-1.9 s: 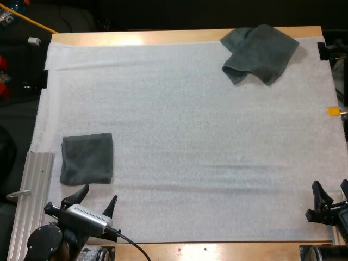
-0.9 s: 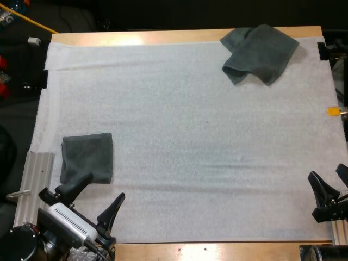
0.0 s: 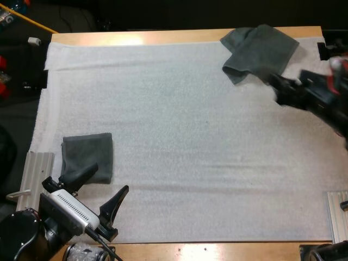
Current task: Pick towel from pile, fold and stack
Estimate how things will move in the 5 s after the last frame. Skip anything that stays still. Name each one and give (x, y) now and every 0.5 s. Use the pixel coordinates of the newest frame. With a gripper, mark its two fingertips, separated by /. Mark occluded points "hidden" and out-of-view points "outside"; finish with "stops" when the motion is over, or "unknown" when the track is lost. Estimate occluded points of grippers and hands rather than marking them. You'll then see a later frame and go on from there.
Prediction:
dark grey towel: (260, 53) (260, 53) (260, 53) (260, 54) (259, 54) (251, 66) (248, 113) (231, 150) (211, 142) (207, 139) (207, 139)
robot's left gripper: (98, 171)/(124, 190) (98, 172)/(124, 190) (99, 175)/(125, 192) (99, 175)/(125, 192) (102, 170)/(128, 186) (96, 164)/(123, 182) (96, 165)/(123, 186) (100, 168)/(126, 191) (101, 168)/(126, 191) (101, 169)/(126, 191) (104, 178)/(128, 199)
robot's right gripper: (270, 78)/(301, 66) (248, 53)/(277, 48) (237, 60)/(261, 55) (251, 64)/(271, 61) (258, 59)/(259, 59) (260, 43)/(261, 42) (258, 86)/(259, 85) (238, 133)/(239, 132) (202, 118)/(205, 116) (191, 101)/(210, 87) (214, 135)/(227, 124)

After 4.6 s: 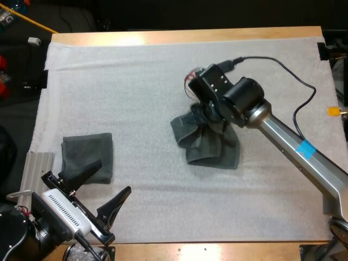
dark grey towel: (207, 139) (207, 139) (207, 139) (206, 137) (203, 132) (198, 108) (196, 124) (183, 156) (180, 162) stops
robot's left gripper: (101, 169)/(126, 191) (104, 185)/(128, 204) (105, 213)/(128, 227) stops
robot's right gripper: (200, 111)/(216, 98) (213, 141)/(226, 130) (210, 149)/(225, 142) (212, 151)/(215, 150) (211, 127)/(212, 126) (195, 85)/(197, 84) (194, 118)/(195, 117) (170, 164)/(175, 156) (182, 153)/(197, 139) (180, 162)/(196, 155) (173, 165)/(190, 162)

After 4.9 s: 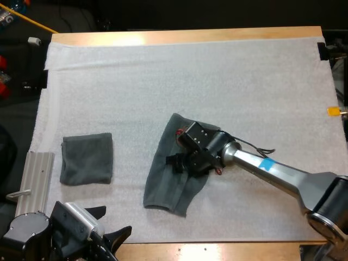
dark grey towel: (180, 163) (178, 162) (176, 162) (173, 161) (173, 161) (173, 161) (173, 161) (175, 161) (187, 164) (194, 166) (194, 166)
robot's left gripper: (105, 214)/(128, 228) (105, 214)/(128, 228) (105, 214)/(128, 228) (105, 214)/(128, 229) (111, 213)/(132, 232) (117, 207)/(138, 224) (125, 206)/(144, 224) (125, 203)/(145, 221) (148, 196)/(164, 220) (170, 182)/(184, 206) (179, 201)/(186, 224)
robot's right gripper: (175, 167)/(192, 163) (177, 158)/(179, 158) (141, 132)/(143, 131) (150, 149)/(168, 137) (192, 129)/(212, 120) (210, 119)/(230, 114) (211, 124)/(226, 121) (221, 125)/(222, 125) (248, 138)/(249, 137) (256, 154)/(257, 154) (256, 153)/(257, 152)

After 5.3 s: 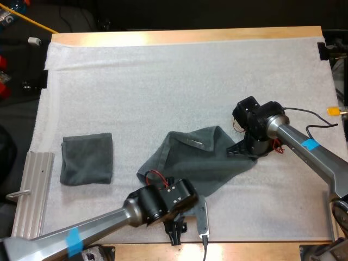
dark grey towel: (194, 166) (194, 166) (196, 167) (205, 166) (213, 164) (221, 166) (229, 184) (217, 180) (205, 164) (198, 152) (194, 145)
robot's left gripper: (185, 201)/(192, 224) (185, 205)/(191, 226) (191, 210)/(193, 216) (199, 207)/(200, 210) (200, 205)/(200, 205) (195, 185)/(196, 186) (192, 183)/(193, 184) (184, 173)/(185, 174) (171, 126)/(172, 126) (158, 108)/(159, 109) (148, 90)/(165, 98)
robot's right gripper: (256, 153)/(257, 152) (256, 153)/(257, 152) (257, 154)/(257, 153) (257, 154)/(257, 153) (258, 143)/(258, 143) (270, 136)/(271, 135) (288, 154)/(289, 154) (272, 147)/(273, 147) (240, 109)/(240, 109) (230, 96)/(231, 96) (223, 62)/(241, 69)

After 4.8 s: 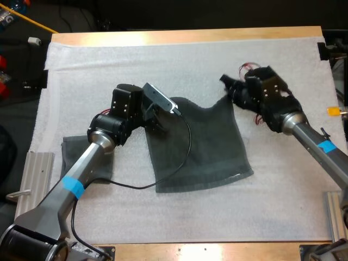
robot's left gripper: (158, 101)/(161, 103) (133, 79)/(156, 89) (113, 109)/(140, 115) (111, 159)/(136, 166) (121, 176)/(143, 181) (126, 181)/(147, 186) (126, 181)/(148, 186) (131, 177)/(151, 185) (153, 180)/(171, 195) (163, 183)/(178, 195) (165, 184)/(176, 193)
robot's right gripper: (229, 83)/(238, 86) (226, 60)/(245, 59) (247, 90)/(269, 83) (270, 139)/(293, 131) (266, 167)/(287, 161) (249, 169)/(267, 166) (244, 169)/(255, 170) (250, 171)/(251, 171) (254, 168)/(254, 168) stops

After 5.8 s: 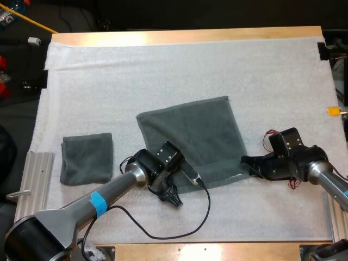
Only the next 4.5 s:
dark grey towel: (194, 146) (194, 146) (194, 146) (194, 146) (194, 147) (196, 150) (201, 158) (205, 162) (202, 153) (201, 152)
robot's left gripper: (167, 183)/(177, 191) (164, 184)/(174, 191) (161, 187)/(169, 193) (160, 186)/(173, 193) (164, 190)/(178, 193) (170, 190)/(172, 191) (165, 190)/(165, 190) (163, 186)/(163, 186) (159, 159)/(159, 158) (158, 155)/(164, 153)
robot's right gripper: (254, 170)/(255, 170) (254, 170)/(255, 170) (254, 170)/(255, 170) (254, 170)/(255, 170) (254, 170)/(255, 170) (255, 171)/(256, 171) (263, 170)/(264, 170) (268, 169)/(269, 169) (248, 139)/(249, 139) (241, 133)/(246, 136)

